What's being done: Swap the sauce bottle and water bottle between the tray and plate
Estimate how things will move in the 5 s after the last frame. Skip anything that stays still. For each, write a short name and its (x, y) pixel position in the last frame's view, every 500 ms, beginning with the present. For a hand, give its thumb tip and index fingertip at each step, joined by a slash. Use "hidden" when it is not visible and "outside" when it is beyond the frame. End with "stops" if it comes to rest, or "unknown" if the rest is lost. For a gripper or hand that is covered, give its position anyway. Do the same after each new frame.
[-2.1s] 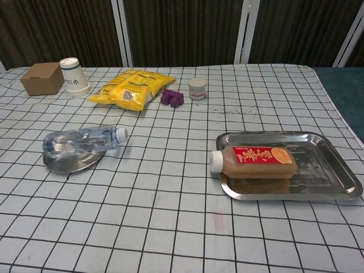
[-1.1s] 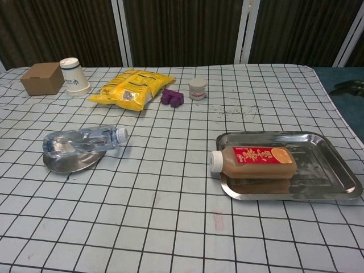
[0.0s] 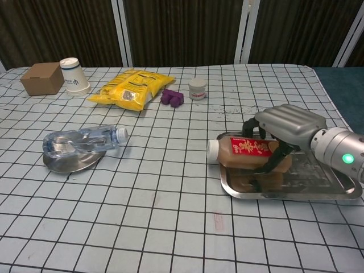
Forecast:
brown sauce bottle with red label: (251, 154) (212, 122) (173, 111) (171, 132) stops
clear water bottle: (84, 141) (84, 141) (84, 141) (84, 141) (84, 141) (84, 141) (84, 141) (84, 141) (84, 141) (75, 152) (85, 150)
round metal plate: (75, 152) (75, 152) (75, 152) (75, 152) (75, 152) (75, 152) (75, 152) (75, 152) (75, 152) (65, 160) (61, 160)
left robot hand: outside outside outside outside outside (18, 144)/(53, 89) (65, 159)/(94, 108) (87, 163)/(113, 116) (98, 162)/(121, 117) (99, 157)/(116, 125) (111, 153)/(127, 121)
right robot hand: (254, 172)/(246, 139) (214, 141)/(210, 107) (177, 127)/(173, 97) (177, 132)/(154, 77) (308, 128)/(279, 52) outside outside outside outside outside outside

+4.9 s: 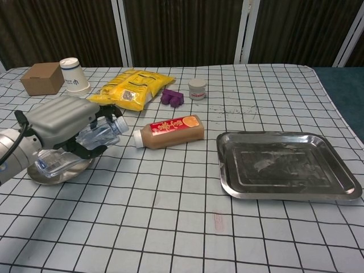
brown sauce bottle with red label: (171, 132) (171, 132) (171, 132) (171, 132) (171, 132) (171, 132) (171, 132) (171, 132) (169, 129) (168, 128) (170, 123)
clear water bottle: (79, 146) (122, 177) (163, 190) (168, 180) (167, 167) (167, 162) stops
left robot hand: (106, 147)/(121, 117) (148, 186)/(172, 151) (181, 207)/(209, 175) (178, 205)/(218, 170) (171, 178)/(213, 135) (179, 148)/(214, 104) (188, 139)/(215, 101) (176, 136)/(198, 101) (162, 138)/(182, 104) (157, 141)/(175, 110) (158, 138)/(173, 108)

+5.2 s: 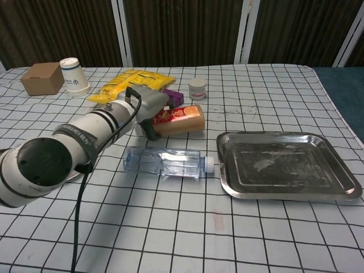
brown sauce bottle with red label: (172, 121) (101, 96) (65, 129) (68, 145) (70, 150) stops
clear water bottle: (167, 162) (167, 162) (167, 162) (167, 162) (167, 162) (167, 162) (167, 162) (167, 162) (167, 162) (167, 162) (171, 153)
left robot hand: (159, 136)/(172, 107) (88, 114)/(104, 81) (52, 147)/(71, 113) (53, 164)/(76, 127) (43, 164)/(70, 121) (22, 151)/(46, 106) outside outside outside outside outside
right robot hand: outside outside outside outside outside outside (337, 173)/(305, 100) (261, 191)/(228, 141) (199, 189)/(187, 159) (178, 181)/(164, 147) (178, 169)/(169, 138)

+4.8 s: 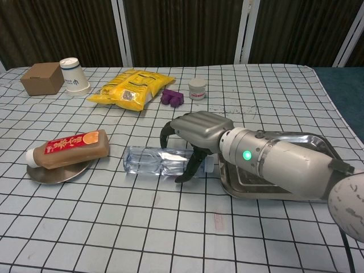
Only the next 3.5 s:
clear water bottle: (167, 162) (176, 140) (247, 122) (291, 137) (291, 153) (296, 166) (298, 171) (297, 169)
right robot hand: (176, 180)/(164, 148) (181, 153)/(178, 124) (252, 136)/(249, 104) (300, 150)/(294, 118) (307, 162)/(295, 126) (336, 153)/(302, 83) outside outside

